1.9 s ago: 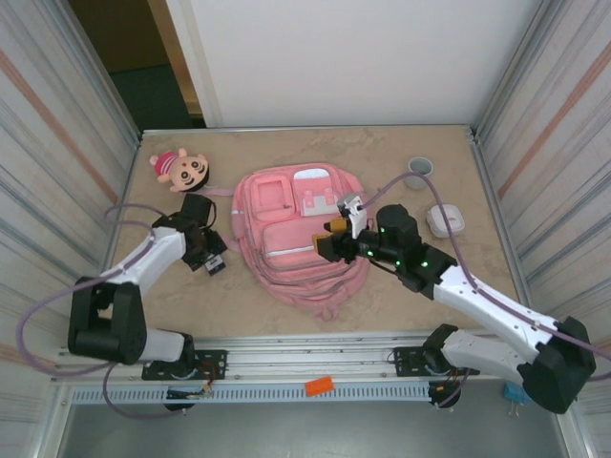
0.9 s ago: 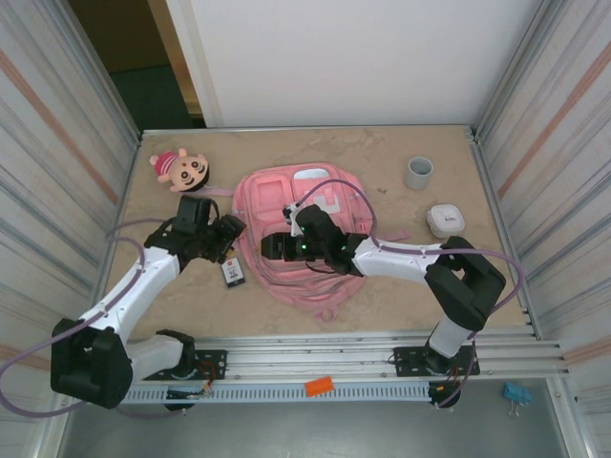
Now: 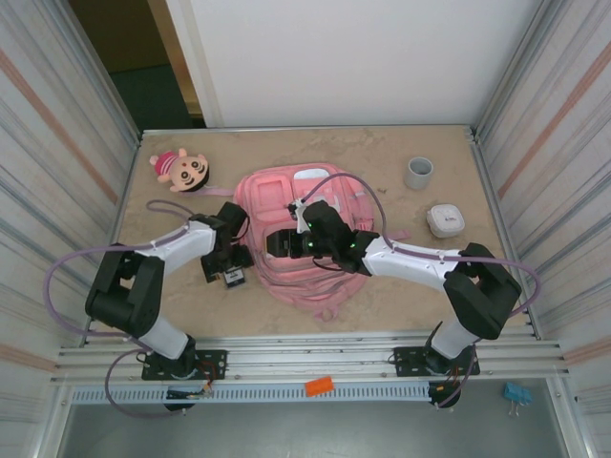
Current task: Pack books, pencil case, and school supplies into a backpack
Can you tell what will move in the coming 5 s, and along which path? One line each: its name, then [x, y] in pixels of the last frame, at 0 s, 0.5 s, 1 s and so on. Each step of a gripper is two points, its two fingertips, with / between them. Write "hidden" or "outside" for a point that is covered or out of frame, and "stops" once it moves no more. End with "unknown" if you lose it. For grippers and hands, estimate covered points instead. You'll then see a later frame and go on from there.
small black and white box: [232, 273] [230, 275] [243, 258] [259, 251] [297, 226] [349, 217] [363, 222] [364, 227] [364, 242] [337, 256] [322, 251]
robot's left gripper: [220, 275]/[245, 266] [223, 275]/[239, 267] [236, 259]/[248, 246] [256, 252]/[265, 237] [257, 231]/[278, 218] [293, 224]/[309, 249] [303, 231]/[312, 262] [305, 241]/[311, 271] [305, 241]/[306, 244] [304, 226]/[305, 227] [306, 223]/[307, 224]
robot's right gripper: [267, 239]/[281, 237] [269, 242]/[283, 240] [265, 256]/[278, 256] [258, 252]/[267, 253] [295, 236]/[297, 236] [356, 221]/[357, 222] [366, 230]/[367, 231] [368, 234]/[369, 235] [369, 248]/[370, 249] [339, 263]/[341, 264] [332, 268]/[334, 269]

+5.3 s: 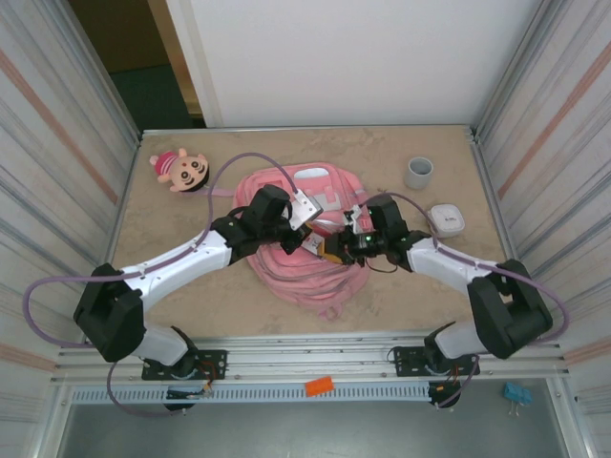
robot's left gripper: [310, 225]/[311, 226] [309, 226]/[310, 228] [312, 232]/[313, 233] [312, 234]/[313, 236] [311, 237]/[312, 239] [261, 219]/[275, 238] [260, 240]/[265, 261] [267, 253]/[267, 253] [269, 258]/[269, 258] stops
robot's right gripper: [319, 249]/[321, 251] [344, 236]/[355, 242] [329, 247]/[343, 233] [326, 240]/[334, 224] [326, 241]/[332, 226] [330, 229]/[331, 227] [330, 229]/[331, 228] [328, 234]/[331, 224] [309, 252]/[310, 245] [310, 262]/[315, 244] [310, 259]/[310, 257]

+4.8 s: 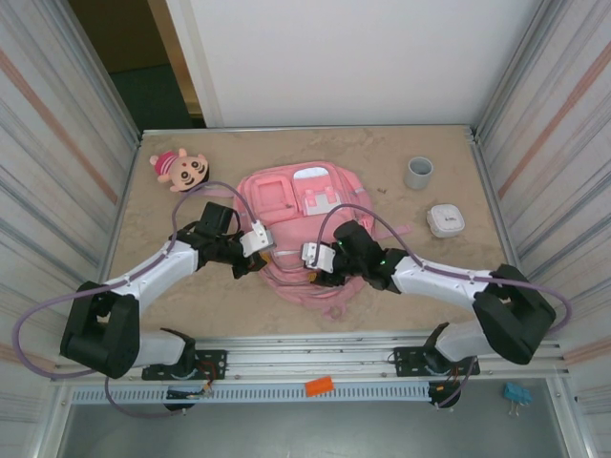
robot's left gripper: [270, 261]/[270, 261] [275, 269]/[275, 269] [301, 275]/[303, 285] [289, 235]/[290, 266] [299, 259]/[299, 261] [304, 257]/[304, 259] [306, 257]/[306, 259] [301, 253]/[301, 255] [297, 244]/[298, 266] [313, 259]/[313, 261] [288, 245]/[289, 267]
robot's right gripper: [310, 270]/[313, 252] [309, 259]/[310, 258] [321, 255]/[321, 254] [328, 253]/[328, 252] [330, 253]/[332, 243] [322, 272]/[333, 263] [323, 263]/[337, 256] [332, 253]/[332, 253] [332, 262]/[332, 262] [339, 258]/[340, 258] [341, 257]/[341, 257]

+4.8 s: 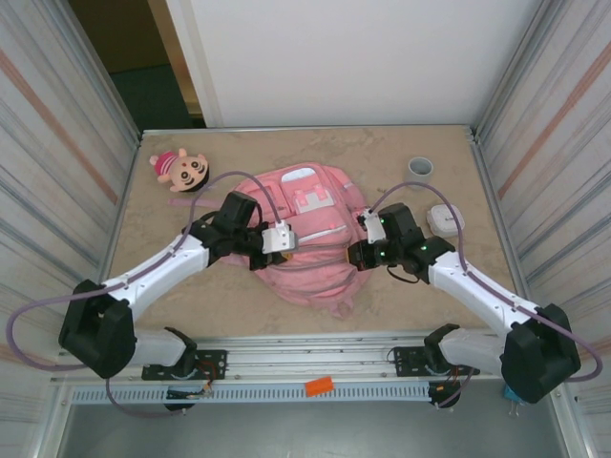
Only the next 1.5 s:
robot's left gripper: [290, 251]/[290, 254] [319, 249]/[319, 265] [312, 251]/[312, 253] [253, 209]/[278, 235]
robot's right gripper: [350, 251]/[350, 251] [338, 257]/[339, 257] [357, 241]/[357, 241] [390, 208]/[422, 210]

